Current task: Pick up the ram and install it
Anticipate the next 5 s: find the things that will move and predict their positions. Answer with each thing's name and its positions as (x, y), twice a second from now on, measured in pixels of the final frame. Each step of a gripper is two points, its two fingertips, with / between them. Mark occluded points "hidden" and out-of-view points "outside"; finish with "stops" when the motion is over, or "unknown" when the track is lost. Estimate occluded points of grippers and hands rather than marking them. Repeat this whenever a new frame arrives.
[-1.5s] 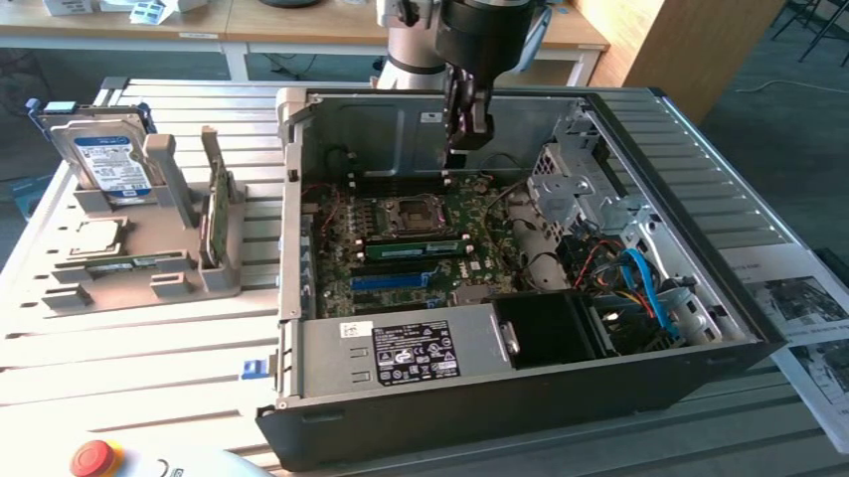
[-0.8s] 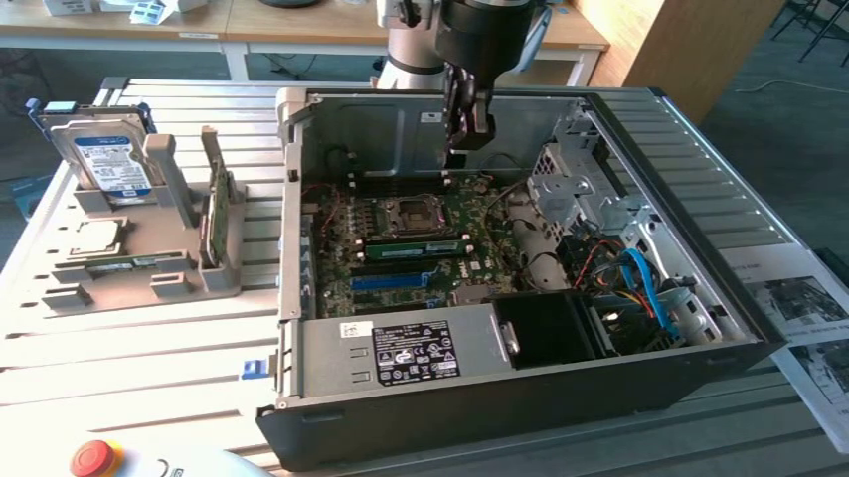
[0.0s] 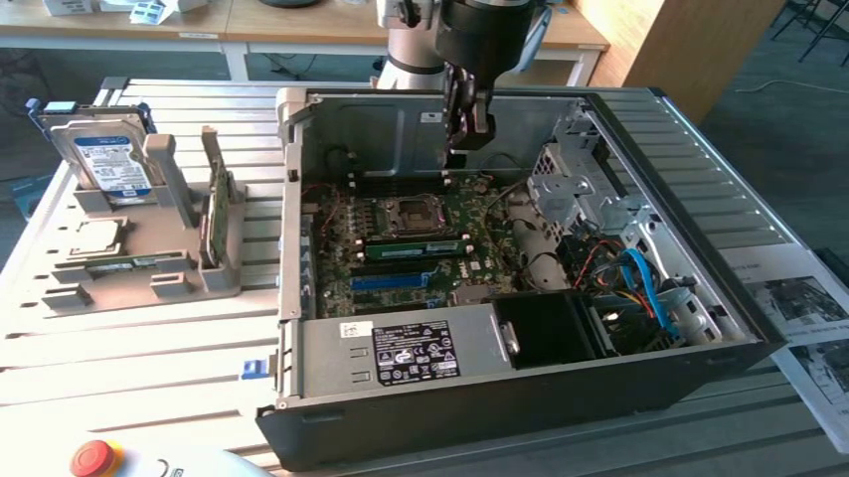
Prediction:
gripper: (454, 164)/(454, 164) (458, 164)/(458, 164) (465, 164)/(465, 164) (473, 164)/(473, 164) (477, 164)/(477, 164) (484, 165)/(484, 165) (490, 166)/(490, 166) (491, 166)/(491, 166) (490, 169)/(490, 170) (488, 176)/(488, 176) (487, 182)/(487, 182)

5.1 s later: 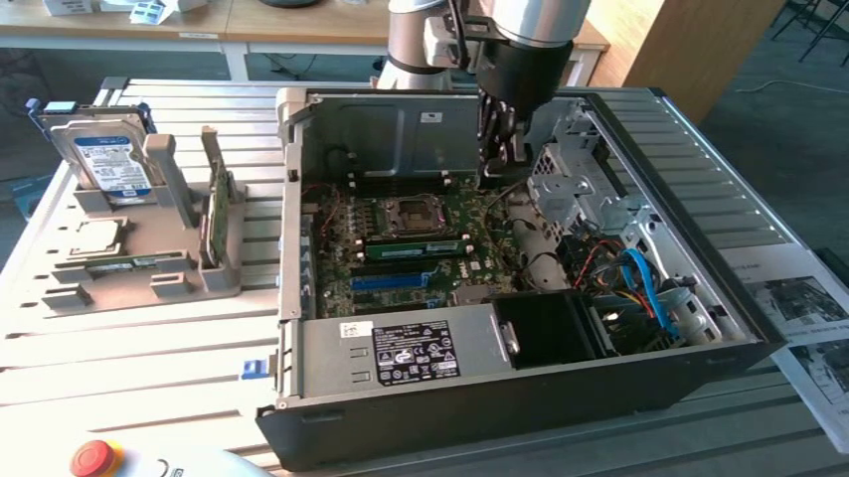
gripper: (486, 183)/(486, 183) (484, 192)/(484, 192) (482, 199)/(483, 199) (481, 204)/(481, 205) (480, 210)/(480, 210) (478, 215)/(478, 216) (477, 220)/(477, 221) (475, 225)/(475, 226) (474, 230)/(474, 231) (473, 235)/(473, 235) (471, 240)/(472, 240)

